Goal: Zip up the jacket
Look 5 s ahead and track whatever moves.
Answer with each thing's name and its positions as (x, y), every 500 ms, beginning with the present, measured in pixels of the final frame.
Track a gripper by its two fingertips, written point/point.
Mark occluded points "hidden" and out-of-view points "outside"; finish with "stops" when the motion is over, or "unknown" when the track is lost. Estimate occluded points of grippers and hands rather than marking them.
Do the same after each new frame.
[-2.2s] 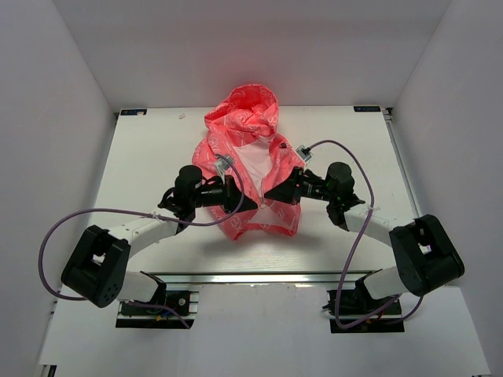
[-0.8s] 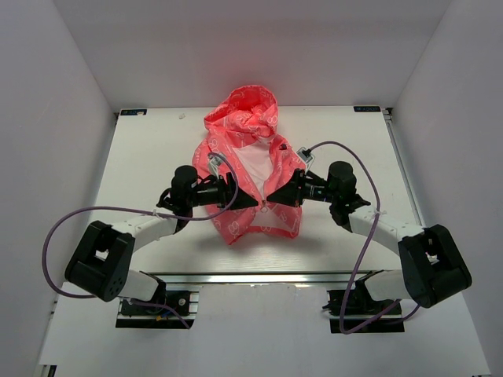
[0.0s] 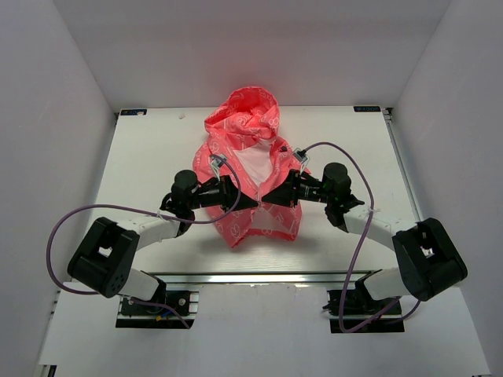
robot's right gripper: (262, 198)/(262, 198) (258, 194)/(260, 193) (264, 207)/(272, 201) (256, 217)/(264, 212) (254, 210)/(258, 208) (255, 209)/(256, 209) (255, 209)/(255, 209) (256, 209)/(256, 209) (257, 208)/(258, 209) (256, 208)/(256, 208) (255, 204)/(255, 204)

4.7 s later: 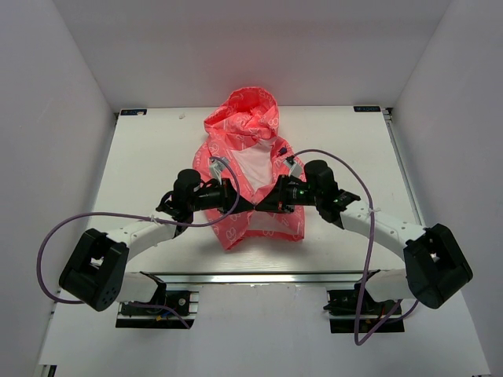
robot's left gripper: (254, 207)/(254, 207) (252, 203)/(252, 203) (251, 208)/(251, 208) (252, 214)/(252, 214) (246, 223)/(246, 223) (244, 234)/(244, 234) (250, 217)/(250, 217) (254, 207)/(254, 207) (253, 210)/(253, 210) stops
robot's right gripper: (256, 207)/(256, 207) (253, 198)/(253, 198) (253, 193)/(253, 193) (254, 199)/(254, 199) (247, 191)/(247, 191) (255, 216)/(256, 213) (249, 229)/(256, 216) (248, 213)/(259, 201) (247, 216)/(257, 205) (248, 217)/(257, 207) (248, 216)/(257, 209)

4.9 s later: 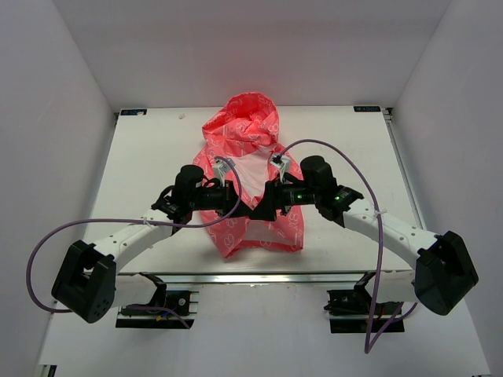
robot's right gripper: (248, 216)/(257, 209) (247, 222)/(254, 215) (249, 220)/(259, 214) (242, 210)/(253, 207) stops

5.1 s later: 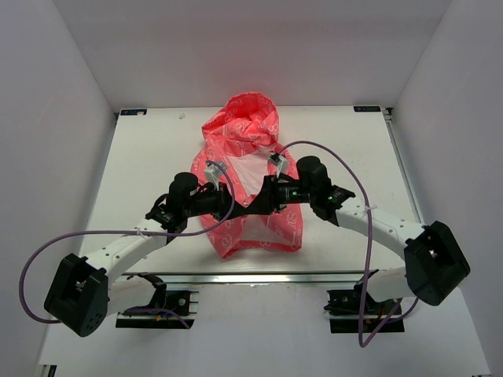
robot's left gripper: (247, 210)/(247, 210) (248, 210)/(248, 210) (248, 210)/(248, 210) (246, 213)/(246, 213) (244, 218)/(244, 218) (242, 210)/(242, 210) (228, 219)/(242, 220) (226, 227)/(240, 227) (234, 213)/(246, 212) (228, 203)/(243, 199) (239, 199)/(252, 195)
robot's right gripper: (245, 211)/(250, 209) (245, 210)/(247, 210) (248, 211)/(248, 211) (246, 207)/(246, 207) (247, 207)/(247, 207) (247, 196)/(247, 196) (249, 216)/(249, 216) (240, 198)/(240, 198) (236, 184)/(236, 184) stops

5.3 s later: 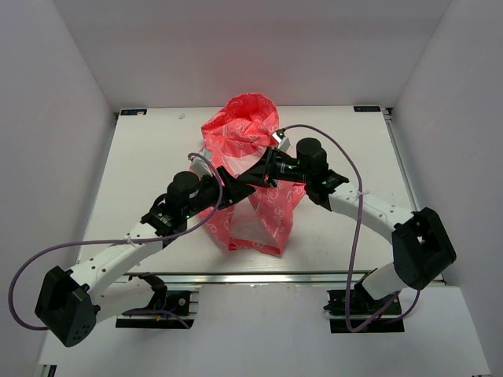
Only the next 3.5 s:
pink hooded jacket: (249, 175) (249, 175) (249, 175) (248, 176) (248, 182) (248, 189) (248, 193) (248, 193)
robot's left gripper: (242, 192)/(254, 188) (241, 185)/(241, 185) (236, 194)/(236, 194) (232, 209)/(232, 209) (227, 226)/(227, 226) (228, 243)/(230, 242) (201, 201)/(226, 193) (162, 178)/(184, 164)
robot's right gripper: (238, 178)/(238, 178) (238, 181)/(238, 181) (243, 176)/(243, 176) (248, 162)/(248, 162) (260, 122)/(260, 122) (263, 105)/(263, 105) (264, 112)/(280, 116) (314, 143)/(335, 149)

